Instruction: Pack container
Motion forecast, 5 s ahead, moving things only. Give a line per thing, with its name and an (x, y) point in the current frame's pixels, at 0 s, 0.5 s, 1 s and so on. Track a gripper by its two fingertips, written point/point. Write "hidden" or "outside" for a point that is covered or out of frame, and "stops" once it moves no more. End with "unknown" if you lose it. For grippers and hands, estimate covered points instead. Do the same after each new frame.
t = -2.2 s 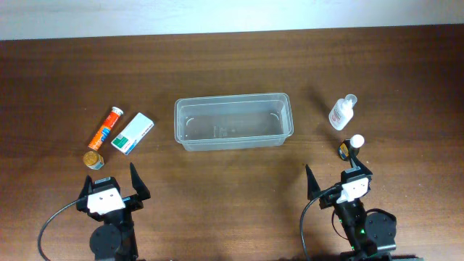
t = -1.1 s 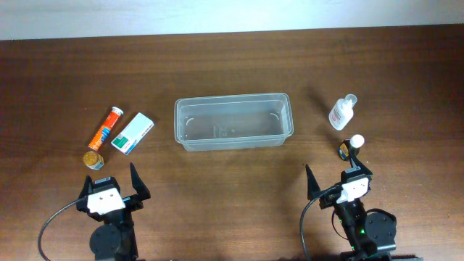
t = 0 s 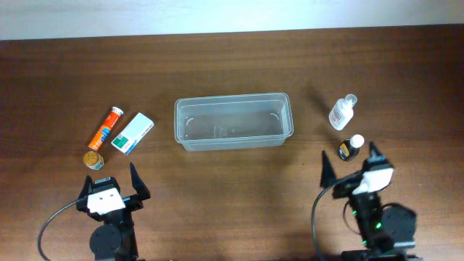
white squeeze bottle: (342, 112) (342, 112) (342, 112) (341, 112) (340, 110) (347, 99) (318, 88) (286, 89) (275, 101) (274, 106) (273, 110)
robot's right gripper: (323, 153)/(363, 145) (351, 83)/(393, 84) (328, 100)/(360, 103) (330, 113)/(344, 114) (335, 113)/(341, 113) (343, 99)/(349, 99) (314, 80)/(321, 79) (277, 93)/(284, 93) (268, 100)/(276, 99) (265, 104)/(272, 103) (265, 111)/(272, 111)

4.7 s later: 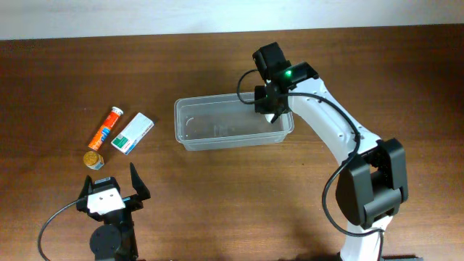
dark bottle with white cap: hidden hidden hidden hidden (350, 148) (350, 148) (350, 148) (349, 148) (348, 149) (314, 129) (284, 117)
robot's right gripper: (264, 105)/(272, 105) (264, 110)/(273, 110) (264, 111)/(275, 111) (282, 90)/(305, 89) (358, 107)/(387, 113) (345, 136)/(369, 139) (338, 153)/(355, 156) (341, 144)/(353, 145) (343, 146)/(348, 147) (336, 116)/(342, 116) (270, 114)/(276, 112)

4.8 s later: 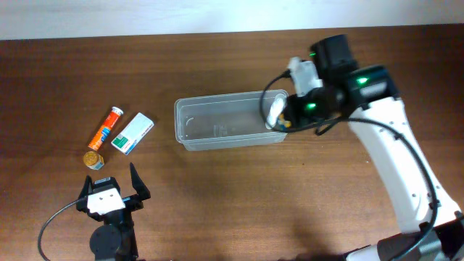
dark bottle with white cap: (289, 116) (275, 118) (266, 118) stops
robot's left gripper: (91, 177)/(130, 165) (91, 176)/(130, 165) (91, 177)/(130, 165) (91, 176)/(130, 165) (91, 176)/(130, 165) (91, 176)/(130, 165) (91, 176)/(130, 165) (91, 176)/(130, 165) (91, 177)/(130, 165) (80, 170)/(121, 157) (87, 122)/(131, 118)
robot's right gripper: (284, 115)/(290, 113) (257, 115)/(263, 113) (262, 116)/(267, 114) (261, 110)/(267, 108) (258, 108)/(268, 106) (258, 108)/(270, 106) (264, 76)/(283, 72) (367, 68)/(410, 81) (407, 75)/(449, 95) stops

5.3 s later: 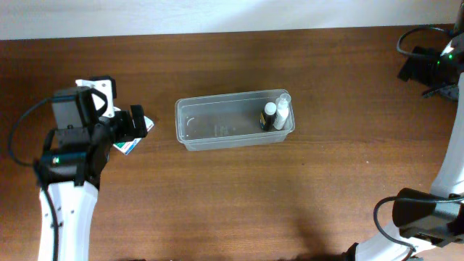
robot's left gripper: (101, 116)/(141, 112) (120, 120)/(154, 120) (121, 125)/(153, 127) (116, 122)/(148, 123) (103, 111)/(136, 111) (89, 109)/(123, 108) (92, 113)/(125, 113) (95, 121)/(127, 122) (100, 126)/(128, 127) (108, 127)/(120, 127) (110, 126)/(117, 125)

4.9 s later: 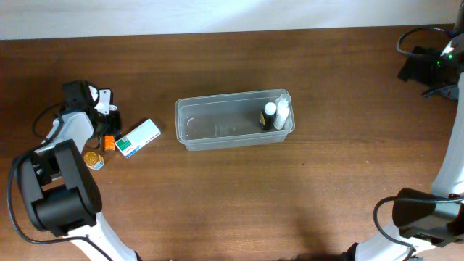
orange tube with white cap: (111, 128) (106, 120) (97, 94) (149, 72) (202, 85) (206, 97) (215, 105) (223, 110) stops
robot's left gripper: (110, 126)/(117, 126) (104, 117)/(112, 117) (98, 91)/(106, 90) (154, 68)/(161, 72) (206, 80)/(211, 87) (211, 93)/(214, 100) (220, 105)/(222, 112) (228, 102)/(231, 116) (227, 100)/(231, 118) (225, 98)/(232, 117) (181, 86)/(205, 111)

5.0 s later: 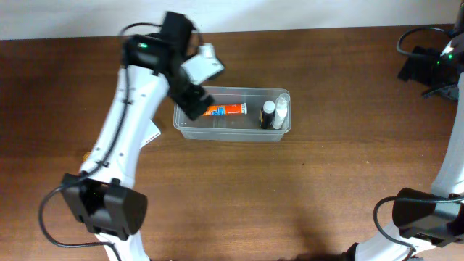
white and green medicine box: (138, 138) (138, 138) (138, 138) (138, 138) (138, 138) (138, 138) (138, 139) (138, 136) (136, 106) (174, 115) (211, 124)
robot's left gripper: (181, 86)/(205, 111) (119, 98)/(150, 114) (119, 121)/(145, 136) (126, 127)/(150, 144) (127, 126)/(149, 142) (131, 133)/(150, 148) (136, 137)/(145, 144) (135, 135)/(145, 140) (134, 103)/(145, 108) (187, 88)/(194, 99) (217, 84)/(223, 101)

